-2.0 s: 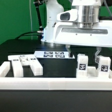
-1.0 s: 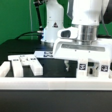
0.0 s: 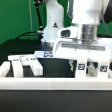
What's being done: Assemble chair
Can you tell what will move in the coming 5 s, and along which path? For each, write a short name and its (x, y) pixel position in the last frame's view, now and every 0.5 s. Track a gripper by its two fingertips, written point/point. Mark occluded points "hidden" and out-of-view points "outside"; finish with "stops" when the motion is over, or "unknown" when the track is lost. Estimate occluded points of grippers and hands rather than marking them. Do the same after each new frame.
white chair seat with legs: (92, 69) (87, 64) stops
gripper: (75, 72)/(85, 73) (72, 57)/(81, 58) (71, 58)/(79, 59) (59, 54)/(77, 55) (55, 47)/(76, 48) (40, 47)/(61, 46) (39, 47)/(59, 46) (27, 52)/(45, 52) (25, 55)/(43, 54) (28, 57)/(45, 56) (29, 62)/(46, 60)

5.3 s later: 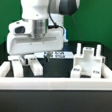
white chair backrest: (25, 64) (25, 64) (24, 64) (25, 64) (34, 54) (37, 47) (44, 40) (55, 37) (68, 36) (83, 36) (85, 37)
gripper: (27, 64)/(44, 62) (26, 68)/(43, 67) (30, 68)/(38, 67) (31, 68)/(38, 67) (39, 59)/(47, 59) (41, 49)/(49, 49) (45, 43)/(53, 43) (61, 39)/(70, 39) (73, 36)/(82, 36) (87, 39)/(96, 39) (93, 41)/(102, 41)

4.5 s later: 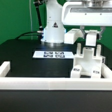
white chair seat with legs: (87, 64) (87, 64) (87, 64) (87, 64) (87, 64) (87, 64) (88, 63) (87, 63) (88, 61) stops
white chair backrest: (83, 36) (85, 37) (88, 39) (88, 40) (89, 40) (90, 41) (90, 44) (89, 47) (89, 49) stops
gripper: (87, 39)/(96, 39) (93, 41)/(102, 41) (94, 42)/(104, 43) (93, 42)/(103, 42) (94, 42)/(103, 42) (96, 44)/(105, 44) (96, 46)/(105, 47) (93, 49)/(105, 50) (89, 49)/(109, 50) (88, 39)/(107, 39) (81, 39)/(100, 39)

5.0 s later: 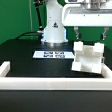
white chair seat with legs: (88, 61) (87, 63) (88, 64) (88, 66) stops
white chair backrest: (89, 49) (88, 51) (89, 53) (89, 54) stops
gripper: (81, 39)/(100, 39) (78, 45)/(96, 46) (79, 50)/(99, 51) (78, 52)/(99, 53) (79, 44)/(101, 45) (83, 33)/(103, 33) (83, 35)/(102, 35) (89, 38)/(107, 39) (91, 40)/(108, 40) (93, 41)/(110, 41) (94, 43)/(110, 44)

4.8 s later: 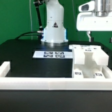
white cube nut with tags: hidden hidden hidden hidden hidden hidden hidden hidden hidden (100, 49) (102, 40)
gripper: (94, 42)/(110, 42) (94, 44)/(110, 44) (96, 46)/(111, 46) (95, 50)/(110, 51) (95, 52)/(111, 52) (93, 56)/(108, 57) (92, 59)/(107, 60) (97, 60)/(103, 60) (96, 58)/(102, 59) (98, 47)/(105, 48) (99, 40)/(106, 40)

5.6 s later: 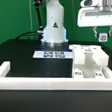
white cube nut with tags: (103, 37) (98, 36) (98, 35) (97, 36) (98, 38) (98, 41) (98, 43) (98, 44) stops
gripper: (100, 37)/(107, 37) (94, 36)/(102, 35) (93, 36)/(101, 35) (92, 37)/(100, 36) (93, 39)/(101, 39) (94, 42)/(102, 41) (94, 43)/(102, 42) (93, 44)/(101, 44) stops

